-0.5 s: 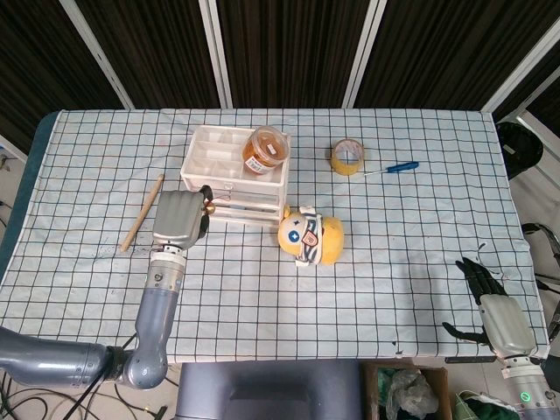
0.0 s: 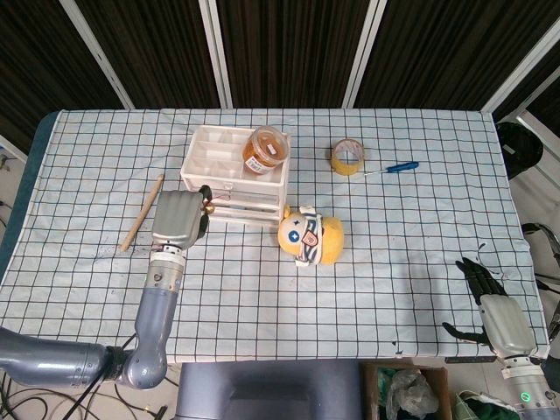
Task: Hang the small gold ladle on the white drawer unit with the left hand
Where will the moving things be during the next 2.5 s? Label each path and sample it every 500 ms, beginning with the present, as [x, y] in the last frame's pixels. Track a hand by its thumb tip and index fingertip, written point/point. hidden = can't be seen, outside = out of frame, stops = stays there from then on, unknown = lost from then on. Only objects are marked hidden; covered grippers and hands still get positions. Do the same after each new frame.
small gold ladle: [209, 208] [212, 208] [208, 208] [210, 210] [235, 215] [227, 208]
left robot hand: [206, 215]/[208, 200] [207, 215]/[210, 201] [205, 215]/[207, 200] [199, 219]/[200, 198] [191, 232]/[191, 192] [180, 241]/[179, 195]

